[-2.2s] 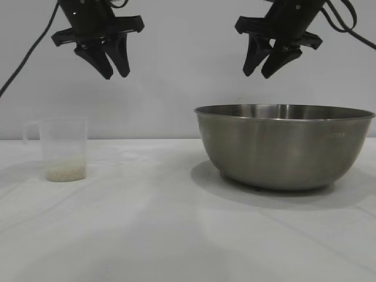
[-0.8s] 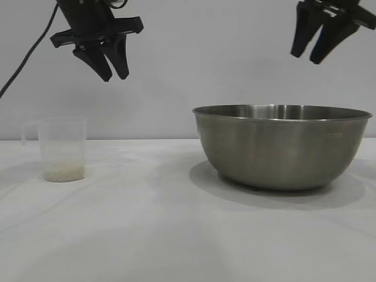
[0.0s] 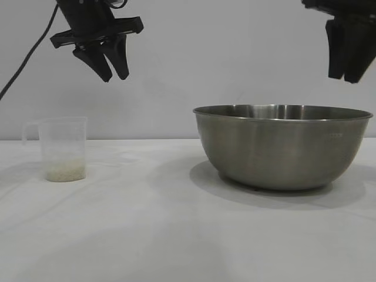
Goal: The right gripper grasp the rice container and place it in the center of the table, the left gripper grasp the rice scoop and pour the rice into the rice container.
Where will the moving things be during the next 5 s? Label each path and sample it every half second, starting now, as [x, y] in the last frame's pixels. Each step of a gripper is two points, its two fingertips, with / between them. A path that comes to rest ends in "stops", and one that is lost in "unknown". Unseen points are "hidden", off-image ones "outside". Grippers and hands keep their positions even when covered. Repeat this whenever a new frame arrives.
stainless steel bowl: [284, 146] [284, 146] [284, 146] [266, 150] [238, 158] [226, 161] stops
left gripper: [107, 80]/[124, 78] [107, 80]/[124, 78] [107, 80]/[124, 78] [103, 80]/[120, 78] [95, 80]/[112, 78] [91, 80]/[108, 78] [91, 80]/[108, 78] [88, 78]/[105, 76] [88, 75]/[105, 73] [88, 72]/[105, 70] [88, 69]/[105, 68]
right gripper: [335, 78]/[352, 82] [345, 102]/[362, 105] [347, 126]/[362, 129] [327, 124]/[342, 126] [292, 103]/[310, 106] [319, 93]/[342, 94] outside outside outside outside outside

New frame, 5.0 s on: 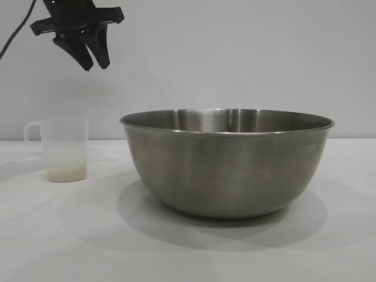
left gripper: [88, 69]/[105, 68] [80, 24]/[97, 21] [40, 9]/[60, 9] outside outside outside outside [22, 155]/[19, 145] [37, 148]/[30, 148] [52, 141]/[41, 150] [54, 137]/[44, 146]

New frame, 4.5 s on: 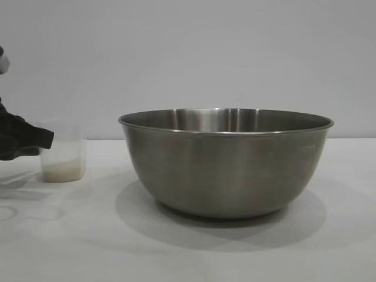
clear plastic measuring cup: [61, 150] [62, 150] [68, 131] [81, 98] [104, 59] [147, 39] [176, 45] [190, 55] [198, 64] [195, 59] [170, 27]
left gripper: [52, 141]/[41, 150] [54, 137]/[44, 146] [58, 117]/[52, 121] [64, 84]/[64, 79] [85, 41]/[90, 32] [138, 8]/[144, 3] [181, 9]/[187, 5] [199, 19]/[210, 13] [211, 27]/[225, 22] [204, 24]/[216, 19] [160, 5]/[168, 1]

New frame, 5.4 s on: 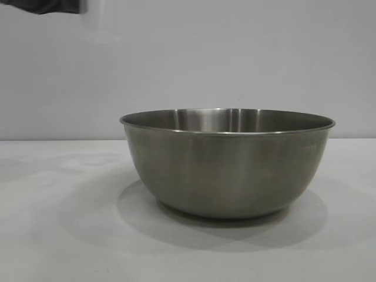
clear plastic measuring cup: [105, 13] [94, 77] [56, 119] [39, 152] [46, 162] stops
left gripper: [80, 6]/[83, 3] [77, 55]/[75, 68] [39, 97]/[36, 109] [20, 125]/[17, 139] [18, 141]/[28, 154] outside outside outside outside outside outside

